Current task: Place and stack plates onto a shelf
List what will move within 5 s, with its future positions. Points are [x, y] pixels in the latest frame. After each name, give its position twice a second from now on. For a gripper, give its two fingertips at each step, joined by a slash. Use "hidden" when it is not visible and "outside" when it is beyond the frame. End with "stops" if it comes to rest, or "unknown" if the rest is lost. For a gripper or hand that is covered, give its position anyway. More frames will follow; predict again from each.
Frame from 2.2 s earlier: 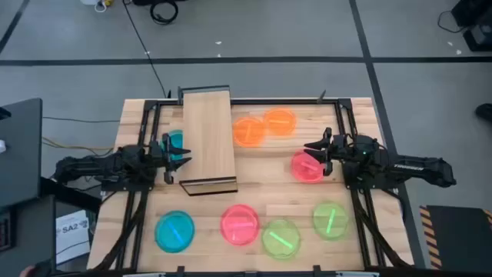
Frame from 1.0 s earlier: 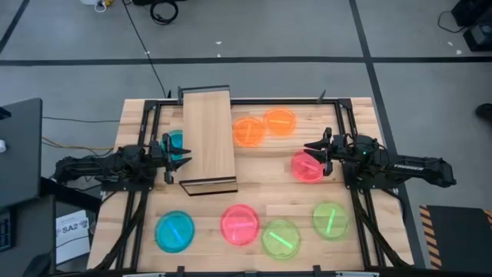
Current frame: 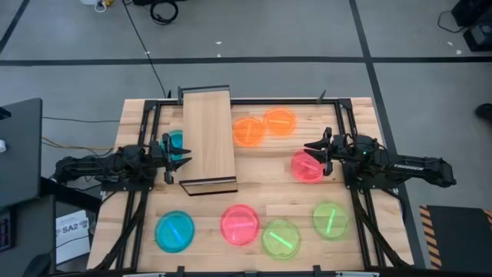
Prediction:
robot's right gripper: [304, 149]/[304, 145] [305, 148]/[305, 143] [305, 151]/[304, 147] [305, 150]/[305, 145] [305, 152]/[305, 140] [310, 146]/[308, 134] [306, 120]/[313, 116] [299, 114]/[308, 114] [292, 119]/[301, 120] [290, 122]/[298, 123] [290, 124]/[296, 124]

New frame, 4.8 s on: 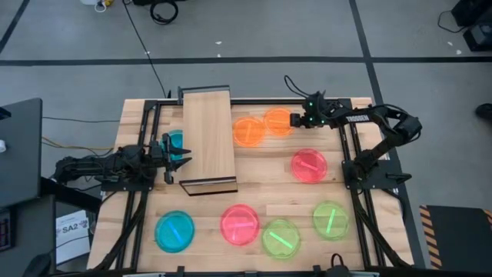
orange plastic plate: [280, 122] [280, 122] [278, 122] [277, 123] [278, 122] [279, 114] [275, 102] [259, 94] [225, 97] [207, 107] [205, 111]
robot's right gripper: [290, 123]/[297, 123] [290, 124]/[296, 124] [289, 123]/[292, 123] [291, 123]/[291, 123] [292, 121]/[293, 121] [296, 111]/[296, 111] [294, 97]/[295, 97] [279, 93]/[279, 93] [238, 90]/[238, 90] [220, 99]/[220, 99] [221, 101]/[221, 101]

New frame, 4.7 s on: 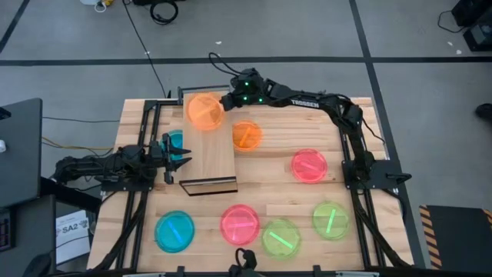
robot's left gripper: [192, 152]/[192, 158] [192, 152]/[192, 158] [192, 152]/[192, 158] [192, 152]/[192, 158] [192, 152]/[192, 158] [192, 152]/[192, 158] [192, 152]/[192, 158] [189, 148]/[190, 154] [175, 128]/[177, 133] [146, 110]/[150, 113] [148, 111]/[153, 116]
robot's right gripper: [221, 102]/[221, 102] [221, 101]/[222, 101] [221, 100]/[222, 100] [222, 98]/[223, 98] [224, 95]/[226, 94] [223, 95]/[227, 94] [228, 89]/[231, 88] [252, 93]/[256, 90] [270, 111]/[274, 107] [272, 121]/[276, 116] [272, 121]/[275, 116]

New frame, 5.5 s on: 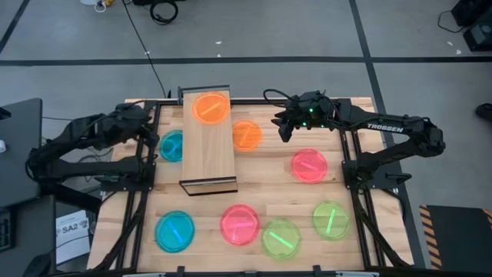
robot's left gripper: [154, 118]/[159, 122] [155, 117]/[160, 121] [161, 121]/[166, 124] [164, 124]/[169, 126] [165, 132]/[170, 135] [164, 132]/[169, 135] [164, 133]/[169, 135] [166, 134]/[171, 137] [167, 133]/[172, 135] [170, 128]/[175, 130] [171, 129]/[176, 130]

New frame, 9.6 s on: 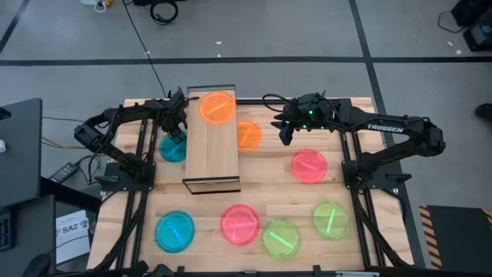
teal plastic plate: [175, 146] [175, 146] [176, 147] [178, 150] [181, 149] [183, 148] [179, 146] [175, 144] [170, 133] [166, 124] [164, 121]
robot's left gripper: [172, 129]/[175, 133] [173, 130]/[176, 134] [173, 130]/[176, 134] [175, 135]/[178, 139] [175, 135]/[178, 139] [176, 137]/[176, 137] [171, 137]/[171, 137] [166, 130]/[166, 130] [160, 119]/[160, 119] [160, 111]/[160, 111] [156, 109]/[156, 109]

